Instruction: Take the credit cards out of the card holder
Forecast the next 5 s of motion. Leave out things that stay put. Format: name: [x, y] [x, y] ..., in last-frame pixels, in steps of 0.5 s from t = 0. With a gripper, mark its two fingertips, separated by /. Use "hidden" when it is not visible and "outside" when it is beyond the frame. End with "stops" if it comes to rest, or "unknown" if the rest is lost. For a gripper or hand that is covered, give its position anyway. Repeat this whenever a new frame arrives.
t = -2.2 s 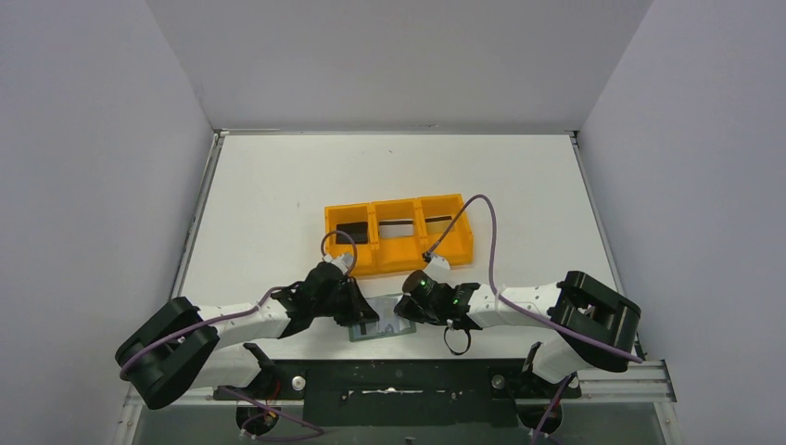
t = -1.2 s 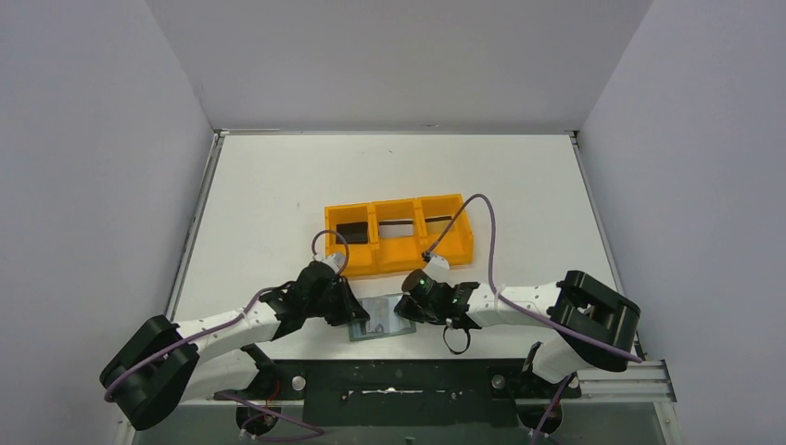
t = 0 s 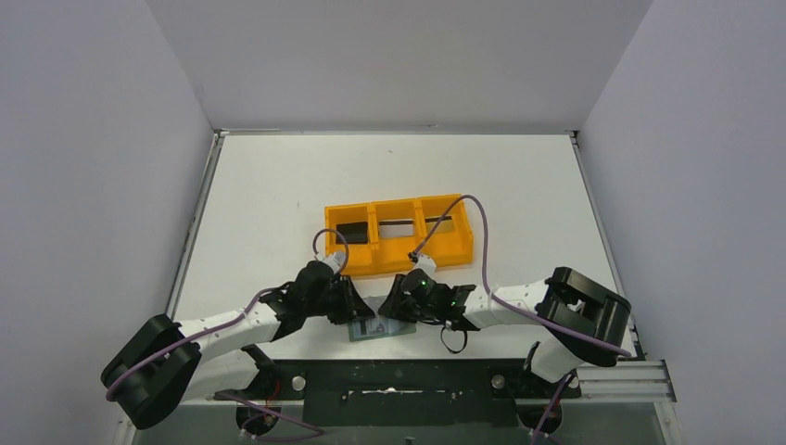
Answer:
silver patterned credit card: [376, 318] [369, 306] [363, 297] [358, 295] [357, 295] [356, 292] [362, 285] [367, 278] [369, 281] [372, 279] [376, 278]
robot's left gripper: [372, 315]/[374, 314] [368, 312]/[368, 312] [360, 298]/[360, 298] [356, 297]/[356, 297] [355, 296]/[355, 296] [352, 295]/[352, 295] [354, 293]/[354, 293] [359, 271]/[359, 271] [364, 281]/[364, 281] stops
robot's right gripper: [380, 313]/[385, 314] [385, 311]/[389, 313] [399, 308]/[405, 310] [381, 304]/[387, 304] [394, 308]/[401, 308] [387, 317]/[393, 317] [393, 306]/[407, 306] [393, 276]/[408, 279] [382, 276]/[393, 278] [376, 279]/[377, 279] [378, 279]/[378, 279]

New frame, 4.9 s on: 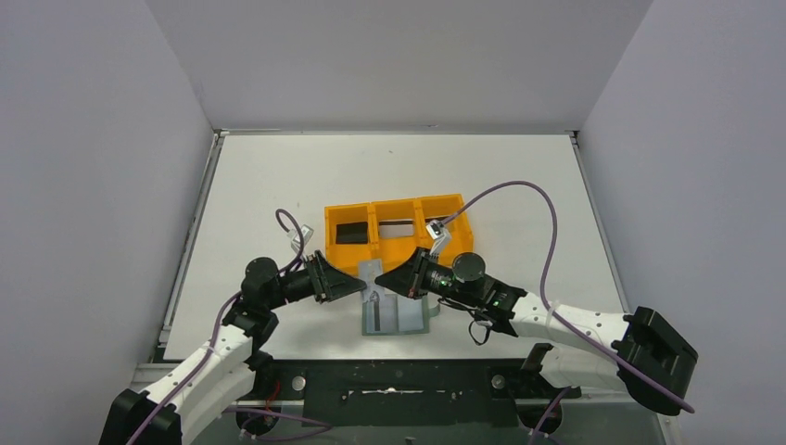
silver patterned credit card: [372, 279] [399, 269] hidden hidden hidden hidden hidden hidden hidden hidden [399, 227]
robot's left gripper: [363, 285]/[366, 283] [328, 253]/[347, 250] [286, 254]/[316, 248] [277, 254]/[308, 247] stops
robot's right gripper: [377, 279]/[377, 279] [403, 270]/[403, 270] [406, 244]/[406, 244] [400, 240]/[400, 240] [400, 231]/[400, 231] [396, 220]/[396, 219] [397, 224]/[398, 219] [400, 232]/[400, 228] [401, 229]/[402, 221] [393, 220]/[401, 210] [388, 299]/[398, 298]

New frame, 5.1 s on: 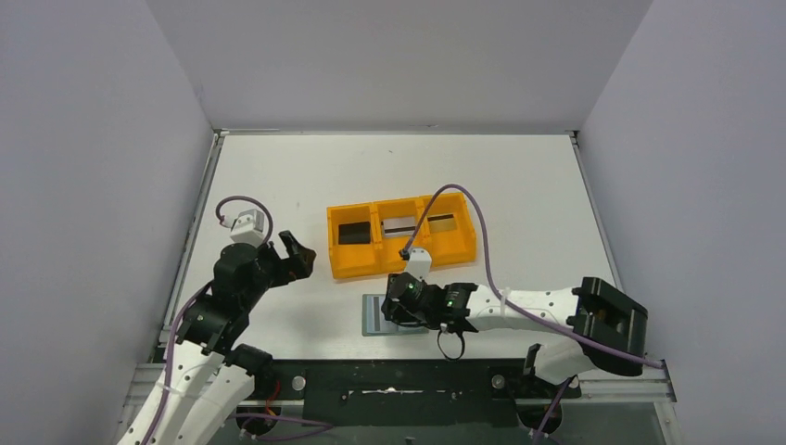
robot's left gripper: [283, 259]/[313, 252] [307, 263]/[332, 257] [349, 292]/[360, 289] [367, 304]/[376, 303] [375, 313]/[379, 313] [377, 314]/[377, 314] [375, 317]/[375, 317] [371, 322]/[371, 322] [375, 305]/[387, 305] [380, 313]/[380, 313] [380, 313]/[380, 313]
robot's right gripper: [383, 308]/[392, 308] [387, 314]/[394, 315] [391, 315]/[391, 315] [393, 317]/[393, 317] [392, 316]/[393, 317] [396, 312]/[401, 314] [396, 311]/[396, 311] [401, 315]/[401, 315] stops

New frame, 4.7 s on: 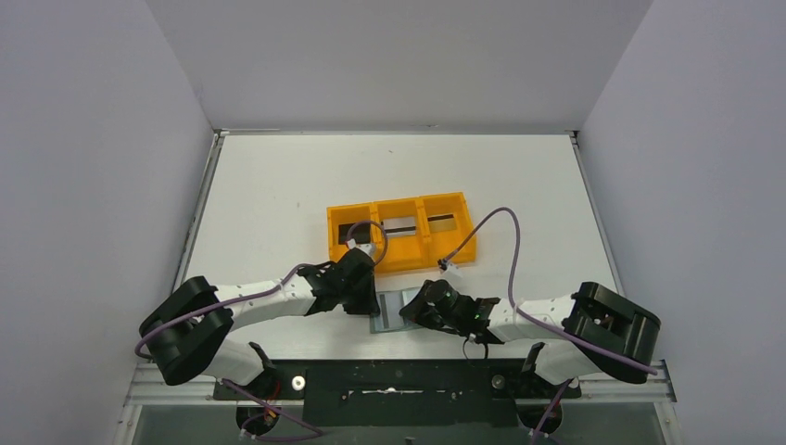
robot's left gripper: [379, 312]/[379, 312] [380, 313]/[380, 313] [379, 312]/[379, 312] [379, 312]/[379, 312] [363, 315]/[378, 317] [374, 311]/[389, 313] [374, 316]/[390, 318] [381, 317]/[387, 317] [381, 317]/[386, 317] [378, 317]/[386, 317] [385, 314]/[394, 314]

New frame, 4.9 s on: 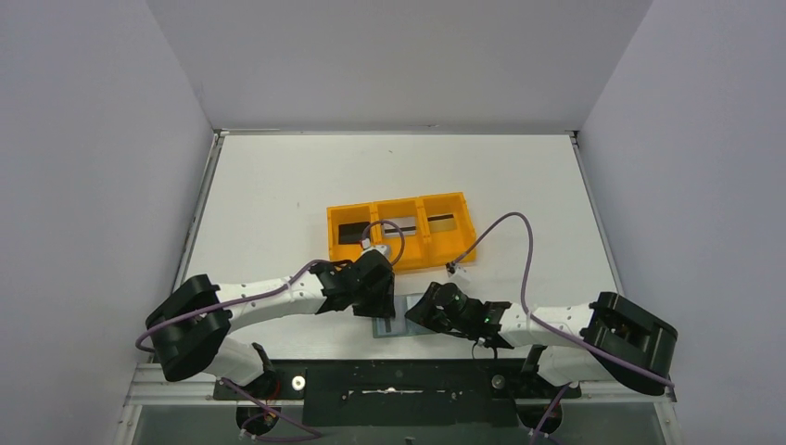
green card holder: [405, 315] [405, 315] [407, 315] [410, 317] [413, 318] [412, 318] [392, 321] stops
grey card with black stripe: [394, 315] [396, 315] [397, 316] [401, 317] [404, 317] [403, 317] [382, 318] [377, 317] [377, 317] [381, 318] [384, 318]
robot's left gripper: [382, 314]/[393, 315] [387, 319]/[391, 319] [388, 319]/[388, 319] [392, 318]/[392, 318] [393, 318]/[393, 318] [389, 322]/[389, 322] [363, 321]/[369, 320] [347, 324]/[360, 322] [360, 312]/[375, 312] [369, 318]/[372, 318] [370, 318]/[370, 318]
robot's right gripper: [406, 316]/[409, 317] [401, 315]/[405, 317] [406, 317]/[406, 317] [412, 318]/[412, 318] [419, 319]/[419, 319] [411, 314]/[416, 317] [389, 318]/[389, 318] [375, 322]/[378, 323] [388, 310]/[394, 313] [387, 313]/[392, 315] [393, 315]/[393, 315]

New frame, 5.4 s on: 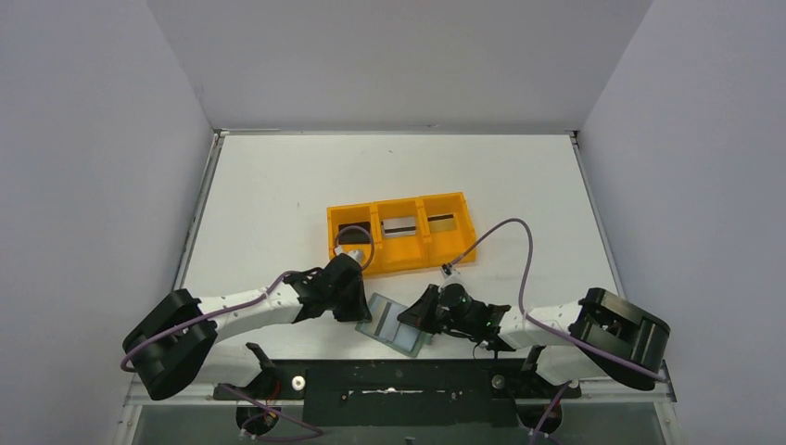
grey card with black stripe: [389, 322] [394, 324] [394, 325] [395, 325] [396, 325] [397, 326] [409, 318] [422, 298] [421, 259] hidden hidden
robot's left gripper: [371, 319]/[371, 319] [369, 318]/[370, 318] [385, 298]/[393, 298] [383, 320]/[389, 320] [387, 323]/[388, 323] [386, 323]/[387, 323] [385, 323]/[387, 323] [366, 299]/[382, 298] [302, 273]/[328, 265] [281, 261]/[313, 251] [272, 258]/[304, 247]
robot's right gripper: [399, 319]/[399, 319] [405, 323]/[405, 323] [404, 321]/[404, 321] [404, 320]/[404, 320] [400, 319]/[404, 322] [399, 326]/[400, 327] [411, 321]/[411, 321] [429, 304]/[429, 304] [426, 264]/[426, 264] [410, 230]/[410, 230] [402, 225]/[402, 225]

